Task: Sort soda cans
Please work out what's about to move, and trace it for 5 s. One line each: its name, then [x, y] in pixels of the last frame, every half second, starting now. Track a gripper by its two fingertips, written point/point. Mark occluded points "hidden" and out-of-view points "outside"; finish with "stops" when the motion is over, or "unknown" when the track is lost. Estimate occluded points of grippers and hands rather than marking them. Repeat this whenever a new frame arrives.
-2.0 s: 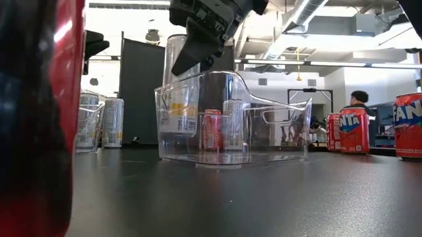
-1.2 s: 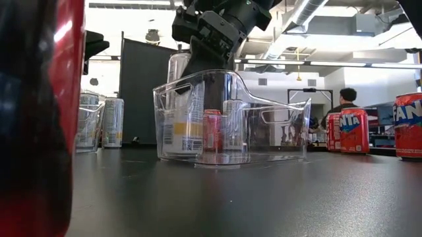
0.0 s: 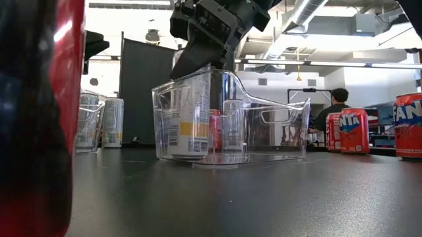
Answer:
left gripper: [109, 45]/[104, 36] [109, 45]/[104, 36] [109, 45]/[104, 36] [109, 45]/[104, 37] [109, 46]/[104, 38] [109, 46]/[104, 37] [109, 37]/[103, 29] [103, 12]/[98, 5] [96, 0]/[91, 0] stops
right gripper: [171, 78]/[197, 85] [168, 73]/[195, 81] [166, 62]/[193, 71] [166, 42]/[180, 56] [186, 29]/[188, 39] [216, 28]/[221, 27] [237, 49]/[241, 49] [235, 75]/[238, 75] [239, 84]/[243, 85] [234, 82]/[240, 83] [232, 82]/[240, 83]

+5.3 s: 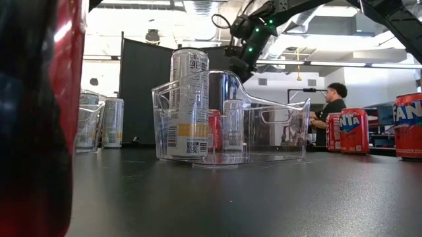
right gripper: [231, 83]/[241, 84] [230, 82]/[240, 83] [228, 80]/[239, 82] [231, 85]/[243, 87] [237, 90]/[248, 92] [237, 80]/[242, 82] [233, 84]/[244, 86] [230, 87]/[245, 89] [228, 90]/[244, 92] [225, 97]/[243, 99] [223, 108]/[241, 108]

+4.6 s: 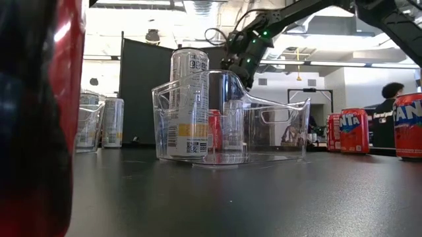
white Celsius can: [233, 125] [233, 125] [233, 125] [233, 125] [233, 125] [233, 124] [236, 112] [240, 80] [244, 51] [243, 39] [238, 54]
right gripper: [225, 99]/[243, 100] [223, 110]/[241, 110] [222, 115]/[240, 115] [223, 116]/[239, 116] [223, 116]/[239, 116] [223, 114]/[239, 114] [226, 102]/[243, 103] [232, 73]/[249, 75] [238, 43]/[255, 47] [236, 27]/[252, 34] [230, 44]/[246, 49]

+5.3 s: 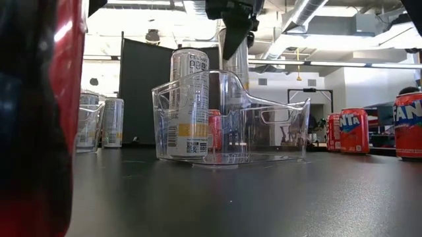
white Celsius can: [235, 70] [229, 84] [224, 99] [218, 107] [217, 107] [219, 109] stops
right gripper: [226, 60]/[241, 64] [219, 75]/[235, 77] [212, 90]/[230, 91] [207, 98]/[226, 99] [206, 98]/[226, 99] [207, 95]/[230, 95] [208, 92]/[235, 92] [207, 77]/[225, 77] [206, 62]/[214, 63] [228, 38]/[232, 46] [239, 28]/[243, 35]

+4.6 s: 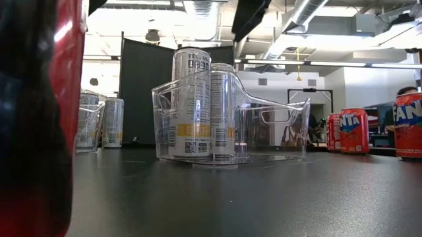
left gripper: [107, 1]/[100, 0] [107, 1]/[100, 0] [113, 14]/[111, 7] [119, 14]/[123, 2] [127, 21]/[134, 5] [134, 28]/[144, 7] [129, 47]/[141, 33] [121, 69]/[135, 63] [113, 91]/[129, 94] stops
right gripper: [233, 33]/[236, 42] [241, 26]/[245, 34] [238, 33]/[241, 38] [238, 34]/[241, 39] [239, 36]/[241, 41] [240, 37]/[242, 42] [240, 42]/[242, 47] [239, 49]/[242, 51] [239, 56]/[241, 56] [239, 62]/[242, 62] [238, 64]/[241, 64]

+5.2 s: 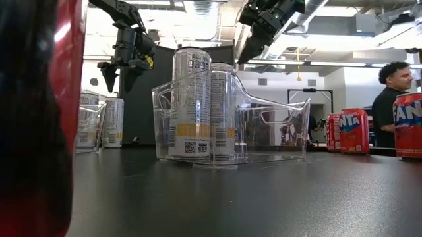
left gripper: [110, 93]/[127, 93] [110, 93]/[127, 93] [110, 92]/[126, 93] [107, 94]/[124, 95] [103, 99]/[120, 100] [107, 99]/[124, 102] [105, 102]/[125, 105] [104, 104]/[124, 108] [102, 108]/[123, 114] stops

